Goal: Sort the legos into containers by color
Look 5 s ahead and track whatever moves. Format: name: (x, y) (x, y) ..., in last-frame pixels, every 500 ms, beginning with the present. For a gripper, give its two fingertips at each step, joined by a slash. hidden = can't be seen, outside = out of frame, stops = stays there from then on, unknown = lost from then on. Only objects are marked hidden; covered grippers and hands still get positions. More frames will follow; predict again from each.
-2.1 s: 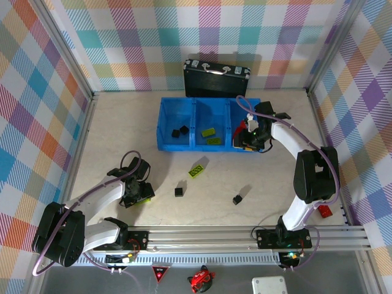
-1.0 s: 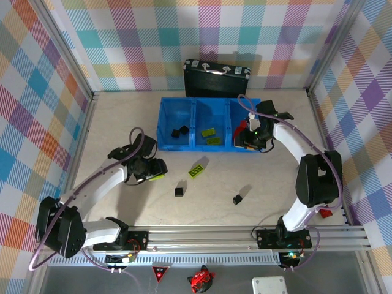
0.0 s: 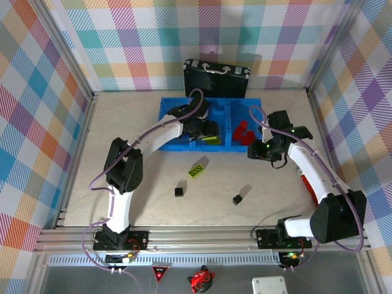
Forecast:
lime green lego brick: (209, 136) hidden (216, 122) (216, 123) stops
robot's left gripper: (203, 136)/(215, 133) (206, 118)/(217, 115) (209, 114)/(222, 112) (209, 114)/(223, 110) (210, 113)/(224, 110) (211, 118)/(225, 116) (194, 139)/(208, 140) (175, 164)/(190, 164) (167, 184)/(182, 184) (171, 193)/(182, 193) (173, 193)/(181, 193)
robot's right gripper: (250, 155)/(259, 157) (252, 157)/(261, 158) (252, 157)/(262, 158) (252, 158)/(262, 159) (251, 161)/(261, 163) (248, 167)/(257, 169) (236, 178)/(246, 179) (229, 184)/(239, 185) (227, 183)/(236, 183) stops

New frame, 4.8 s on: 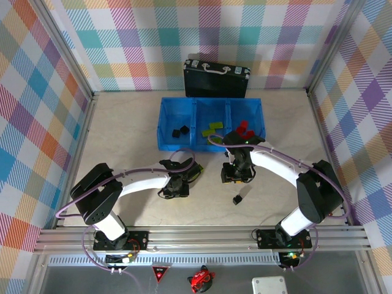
robot's left gripper: (173, 193)/(181, 193) (173, 193)/(180, 193) (173, 186)/(180, 186) (170, 166)/(176, 166) (167, 143)/(173, 143) (174, 133)/(180, 133) (174, 137)/(181, 137) (174, 138)/(183, 138) (171, 131)/(180, 131) (168, 135)/(177, 135) (168, 136)/(177, 136)
robot's right gripper: (226, 182)/(234, 182) (225, 182)/(234, 182) (226, 183)/(235, 183) (229, 181)/(238, 181) (233, 182)/(242, 182) (235, 181)/(244, 181) (236, 181)/(245, 181) (236, 180)/(245, 180) (234, 191)/(245, 191) (232, 197)/(244, 196) (233, 202)/(244, 201)

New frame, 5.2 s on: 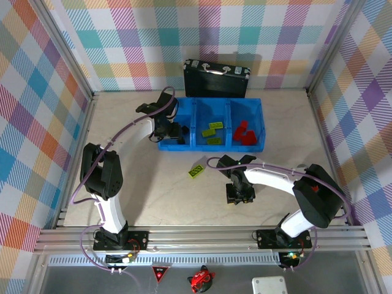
small black lego brick: (237, 200) (237, 200) (237, 200) (231, 195) (212, 180) (187, 159) hidden (169, 138) stops
robot's left gripper: (167, 136)/(177, 136) (168, 136)/(177, 136) (168, 136)/(177, 136) (164, 135)/(173, 134) (137, 145)/(147, 144) (132, 160)/(142, 158) (134, 157)/(144, 156) (136, 157)/(145, 155) (136, 157)/(146, 155) (136, 156)/(145, 154) (133, 156)/(144, 154)
robot's right gripper: (233, 202)/(243, 202) (232, 200)/(243, 200) (233, 200)/(242, 200) (230, 196)/(238, 196) (209, 182)/(217, 181) (185, 160)/(192, 158) (171, 142)/(178, 140) (168, 138)/(175, 136) (165, 136)/(173, 134) (167, 140)/(176, 138) (178, 158)/(188, 154)

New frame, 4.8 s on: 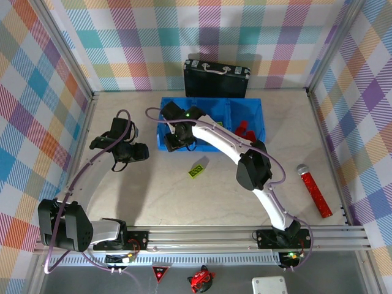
lime green lego brick: (196, 171) (196, 171) (196, 171) (196, 171) (196, 171) (197, 167) (198, 160) (203, 146) (207, 134) (209, 125) (208, 119)
robot's right gripper: (171, 149)/(181, 145) (185, 168)/(196, 162) (188, 172)/(202, 165) (187, 173)/(202, 164) (189, 175)/(202, 168) (189, 175)/(202, 168) (192, 161)/(205, 156) (200, 141)/(213, 138) (202, 131)/(215, 129) (202, 125)/(215, 124) (202, 118)/(216, 117)

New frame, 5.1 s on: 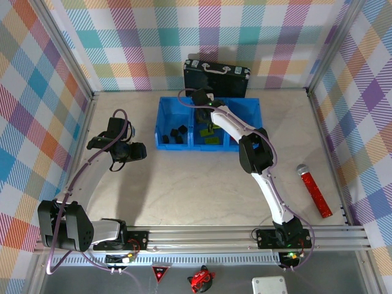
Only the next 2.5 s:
robot's left gripper: (130, 155)/(142, 153) (129, 156)/(142, 153) (127, 152)/(143, 146) (115, 151)/(137, 143) (108, 151)/(130, 145) (121, 148)/(142, 146)
robot's right gripper: (202, 118)/(216, 116) (199, 115)/(215, 114) (209, 121)/(226, 118) (249, 139)/(272, 138) (269, 153)/(291, 156) (264, 142)/(285, 144)

